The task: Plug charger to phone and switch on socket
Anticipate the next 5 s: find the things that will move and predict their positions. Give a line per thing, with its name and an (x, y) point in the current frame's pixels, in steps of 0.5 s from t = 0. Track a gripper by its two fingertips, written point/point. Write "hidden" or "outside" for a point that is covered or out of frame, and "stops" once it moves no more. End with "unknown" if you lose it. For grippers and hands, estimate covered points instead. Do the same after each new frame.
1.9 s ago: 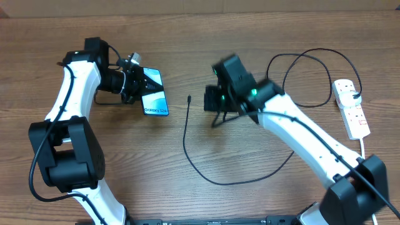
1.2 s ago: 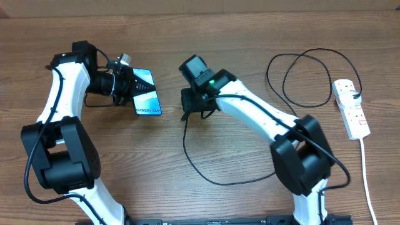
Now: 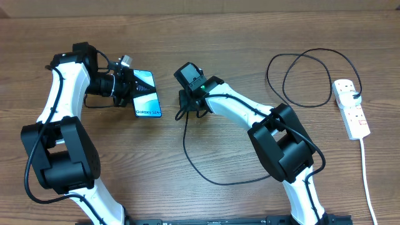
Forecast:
Galaxy S24+ phone: (144, 93) (144, 93) (147, 91) (147, 77) (142, 75) (131, 74) (134, 76) (140, 77) (138, 74) (137, 66) (136, 65)
black charger cable: (277, 116) (277, 116) (279, 117) (279, 117) (281, 120) (286, 121) (282, 122) (281, 122) (278, 119) (276, 118) (274, 117)
robot's left gripper: (153, 90)/(153, 90) (153, 90)/(153, 90) (157, 86)/(157, 86) (159, 70)/(159, 70) (157, 64)/(157, 64) (149, 67)/(149, 67) (152, 69)/(152, 69) (158, 70)/(158, 70) (157, 66)/(157, 66) (154, 59)/(154, 59) (153, 58)/(153, 58)
robot's right gripper: (189, 102)/(193, 102) (190, 103)/(193, 103) (195, 108)/(195, 108) (186, 103)/(186, 103) (191, 120)/(191, 120) (209, 118)/(209, 118) (190, 132)/(190, 132) (186, 129)/(186, 129) (175, 122)/(175, 122) (170, 120)/(170, 120) (167, 115)/(167, 115)

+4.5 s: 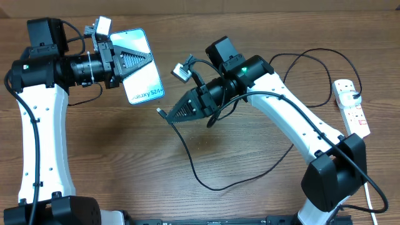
robot's right gripper: (170, 120)/(170, 120) (167, 115)/(167, 115) (166, 113)/(166, 113) (163, 110)/(163, 110) (164, 110)/(164, 110) (163, 110)/(163, 110) (166, 107)/(166, 107) stops

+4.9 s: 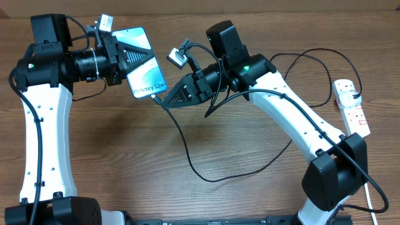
Galaxy S24+ phone: (139, 63) (137, 61) (135, 61) (137, 63) (135, 63) (123, 68) (104, 81) (95, 90) stops
black charger cable: (273, 115) (272, 114) (270, 113) (267, 112) stops
robot's left gripper: (156, 56)/(156, 56) (154, 56)/(154, 56) (151, 55)/(151, 55) (154, 56)/(154, 56) (150, 56)/(150, 56) (132, 62)/(132, 62) (104, 79)/(104, 79) (104, 84)/(104, 84) stops
robot's right gripper: (165, 105)/(165, 105) (162, 104)/(162, 104) (155, 102)/(155, 102) (153, 93)/(153, 93) (184, 109)/(184, 109) (200, 106)/(210, 105) (168, 89)/(186, 85) (154, 94)/(160, 91) (147, 88)/(152, 85) (151, 93)/(156, 91) (161, 94)/(161, 94)

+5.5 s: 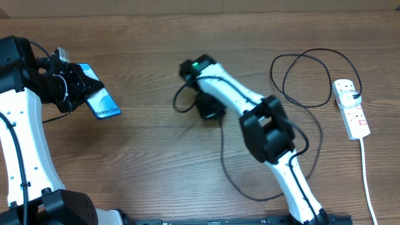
Galaxy S24+ phone: (94, 91) (94, 91) (93, 91) (93, 91) (93, 92) (93, 92) (93, 92) (94, 92) (95, 90) (97, 89) (108, 82)
robot's left gripper: (102, 84)/(102, 84) (102, 85)/(102, 84) (101, 85)/(101, 85) (101, 85)/(101, 85) (101, 86)/(101, 85) (102, 86)/(102, 85) (102, 86)/(102, 85) (102, 86)/(102, 86) (102, 86)/(102, 86) (109, 81)/(109, 80) (121, 61)/(121, 61)
robot's right gripper: (222, 118)/(223, 118) (216, 111)/(225, 109) (227, 88)/(237, 87) (231, 115)/(241, 114) (219, 114)/(225, 113) (218, 113)/(224, 113) (221, 113)/(226, 112) (223, 113)/(227, 112) (226, 115)/(226, 115) (224, 118)/(224, 118) (205, 109)/(205, 109)

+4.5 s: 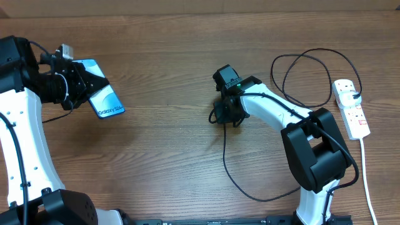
Galaxy S24+ phone: (97, 89) (108, 82) (119, 74) (131, 68) (145, 64) (153, 64) (158, 63) (159, 62) (161, 62) stops
black charger cable: (293, 122) (290, 122) (287, 122) (284, 121) (282, 116) (280, 117) stops
robot's left gripper: (109, 81)/(109, 80) (121, 61)/(121, 61) (136, 59)/(136, 59) (156, 64)/(156, 64) (161, 57)/(161, 57) (169, 57)/(169, 57) (174, 58)/(174, 58) (175, 58)/(175, 58) (177, 56)/(177, 56) stops
robot's right gripper: (224, 118)/(224, 118) (205, 109)/(205, 109) (194, 117)/(194, 117) (200, 125)/(200, 125) (194, 109)/(194, 109) (183, 117)/(183, 117) (181, 113)/(181, 113) (180, 110)/(180, 110) stops

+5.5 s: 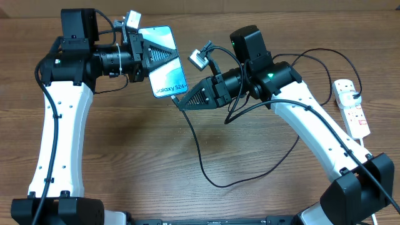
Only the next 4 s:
Galaxy S24+ phone: (162, 61) (162, 61) (161, 60) (156, 57) (152, 56) (157, 54) (154, 52) stops
robot's left gripper: (179, 56)/(179, 56) (179, 56)/(179, 55) (177, 55)/(177, 55) (174, 52)/(174, 52) (169, 52)/(169, 51) (173, 49)/(174, 49) stops
robot's right gripper: (181, 107)/(181, 107) (180, 104)/(180, 104) (179, 102)/(179, 102) (175, 96)/(175, 96) (165, 97)/(165, 97) (166, 100)/(166, 100) (171, 97)/(171, 97) (172, 96)/(172, 96) (172, 94)/(172, 94)

